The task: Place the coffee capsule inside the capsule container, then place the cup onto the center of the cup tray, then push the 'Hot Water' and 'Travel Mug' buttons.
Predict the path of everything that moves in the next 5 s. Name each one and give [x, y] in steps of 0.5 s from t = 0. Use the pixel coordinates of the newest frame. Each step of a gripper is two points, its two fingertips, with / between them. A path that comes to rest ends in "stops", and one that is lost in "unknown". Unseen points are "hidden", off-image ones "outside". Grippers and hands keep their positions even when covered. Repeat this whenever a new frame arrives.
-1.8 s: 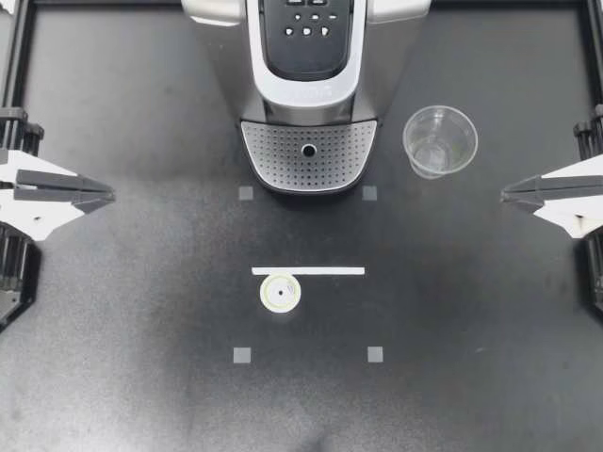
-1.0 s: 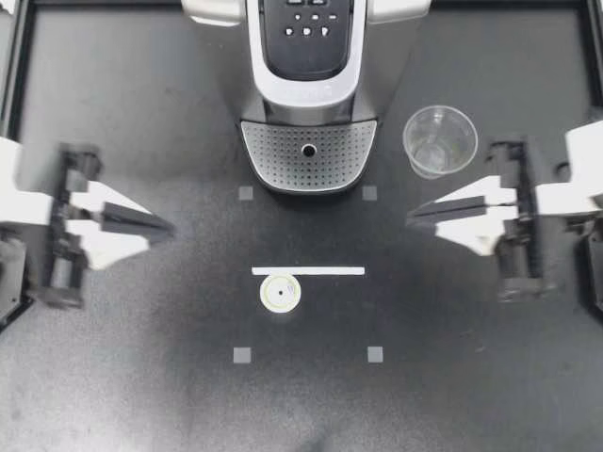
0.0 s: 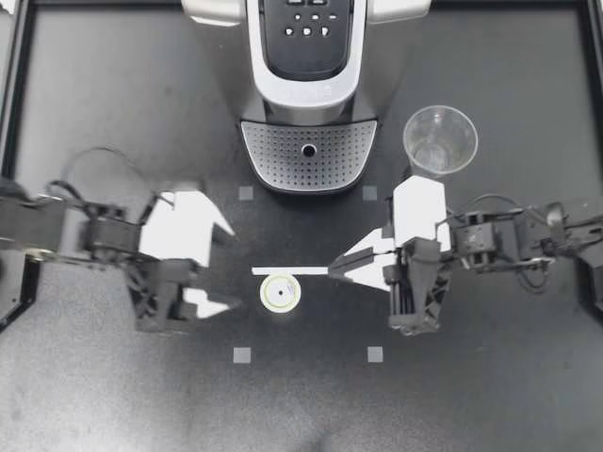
white coffee capsule: [280, 293] [280, 293] [280, 293] [280, 293] [280, 293] [280, 293] [279, 291] [276, 282] stops
coffee machine lid with silver handle: [306, 49] [306, 49] [306, 49] [306, 49] [306, 49] [306, 49] [306, 49] [306, 49] [306, 49] [306, 47] [306, 33]
robot's left gripper: [246, 244]/[240, 313] [273, 262]/[265, 329] [281, 265]/[271, 331] [288, 262]/[279, 326] [288, 263]/[279, 326] [293, 269]/[285, 322] [292, 275]/[287, 315] [284, 264]/[279, 306] stops
robot's right gripper: [334, 270]/[334, 266] [322, 277]/[322, 274] [316, 287]/[316, 284] [310, 290]/[310, 286] [308, 293]/[308, 289] [305, 293]/[305, 290] [304, 293]/[304, 289] [315, 204]/[316, 201] [315, 123]/[316, 119] [318, 101]/[319, 98] [325, 73]/[325, 70]

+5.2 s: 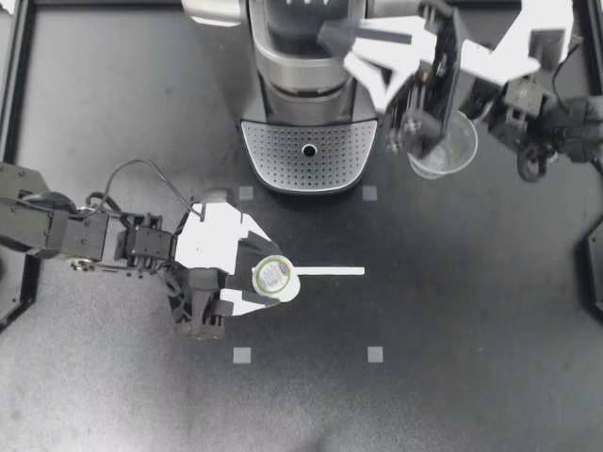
white coffee capsule: [275, 279] [275, 277] [275, 277] [278, 275] [284, 232] [289, 132] [294, 107] [299, 101] [305, 97] [311, 97] [307, 87]
coffee machine lid with silver handle: [306, 24] [307, 8] stops
robot's left gripper: [282, 261]/[278, 304] [282, 259]/[278, 303] [282, 259]/[278, 303] [282, 259]/[278, 302] [299, 232]/[291, 281] [293, 95]/[288, 153] [302, 68]/[299, 122] [307, 68]/[302, 121] [311, 66]/[306, 117] [322, 56]/[316, 131] [318, 53]/[313, 135]
robot's right gripper: [333, 25]/[335, 21] outside outside outside outside outside outside outside outside outside outside

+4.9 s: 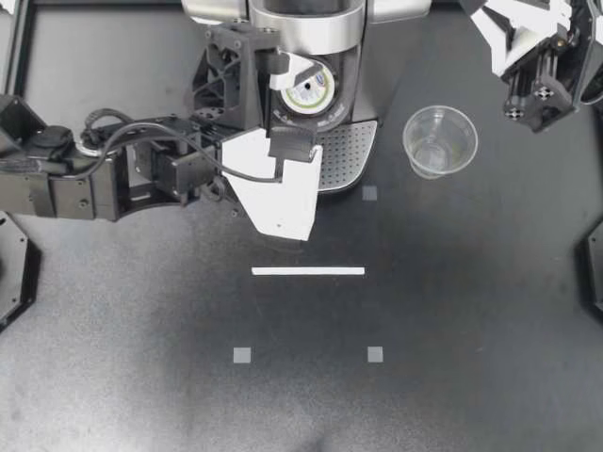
coffee machine lid with silver handle: [307, 6] [307, 6] [307, 6] [307, 6] [306, 9] [306, 20] [305, 31] [305, 38] [306, 47] stops
robot's left gripper: [319, 54]/[313, 135] [298, 85]/[300, 169] [247, 164]/[249, 247] [224, 190]/[220, 271] [223, 191]/[219, 272] [223, 192]/[219, 273] [224, 193]/[220, 275] [225, 198]/[219, 279] [224, 198]/[219, 279] [221, 203]/[216, 282] [221, 207]/[215, 285]
robot's right gripper: outside outside outside outside outside outside outside [348, 17]/[350, 14] [354, 38]/[355, 35] [421, 77]/[422, 76] [501, 143]/[503, 143]

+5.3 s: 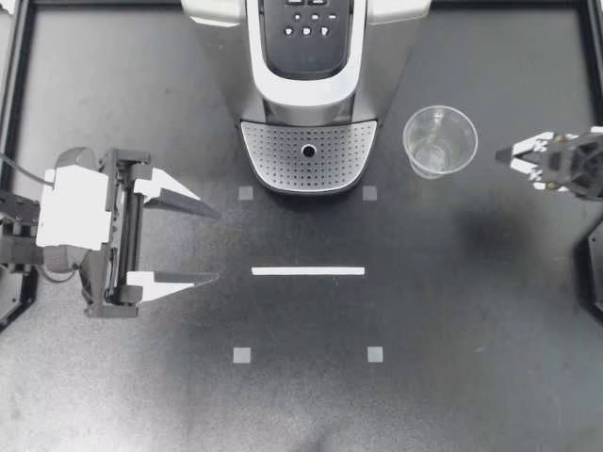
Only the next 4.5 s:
clear plastic cup: [439, 142] [439, 142] [439, 142] [418, 143] [384, 144] [350, 143] [324, 137] [318, 133] [317, 130] [321, 129]
robot's left gripper: [218, 210]/[213, 286] [217, 211]/[211, 287] [214, 213]/[208, 288] [214, 214]/[208, 289] [212, 215]/[205, 289] [211, 214]/[205, 289] [206, 216]/[200, 289] [194, 216]/[186, 290] stops
robot's right gripper: [502, 154]/[509, 155] [482, 145]/[504, 150] [468, 141]/[492, 146] [470, 143]/[482, 145] [450, 149]/[450, 149] [385, 136]/[385, 136] [361, 128]/[361, 128] [358, 126]/[359, 127] [342, 119]/[364, 127] [347, 117]/[369, 124]

